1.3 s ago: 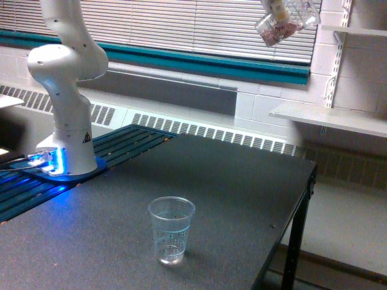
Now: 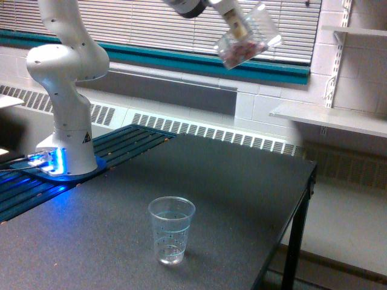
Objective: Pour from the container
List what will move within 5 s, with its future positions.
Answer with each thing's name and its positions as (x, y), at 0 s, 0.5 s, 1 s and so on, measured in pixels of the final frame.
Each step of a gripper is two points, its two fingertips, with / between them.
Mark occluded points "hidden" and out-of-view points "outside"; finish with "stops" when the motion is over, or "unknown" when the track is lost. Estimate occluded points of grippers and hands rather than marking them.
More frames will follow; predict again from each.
clear plastic container: (249, 38) (214, 59) (179, 80) (151, 100) (136, 113) (129, 124) (126, 133) (124, 141) (125, 147) (126, 151) (128, 156)
red and white wrapped candies: (241, 53) (205, 73) (169, 93) (139, 113) (123, 124) (115, 133) (113, 140) (112, 147) (114, 153) (118, 158) (122, 163)
robot gripper: (242, 39)/(252, 32) (205, 58)/(217, 51) (168, 79)/(183, 71) (138, 99)/(155, 91) (123, 112)/(141, 104) (116, 123)/(134, 114) (113, 131)/(132, 123) (112, 139)/(130, 131) (113, 145)/(131, 137) (115, 148)/(132, 140) (117, 152)/(134, 144)

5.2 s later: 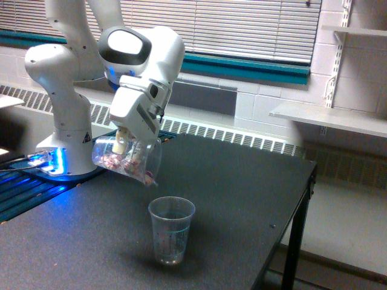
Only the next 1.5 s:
red and white wrapped candies: (123, 165) (135, 178) (160, 231) (167, 235)

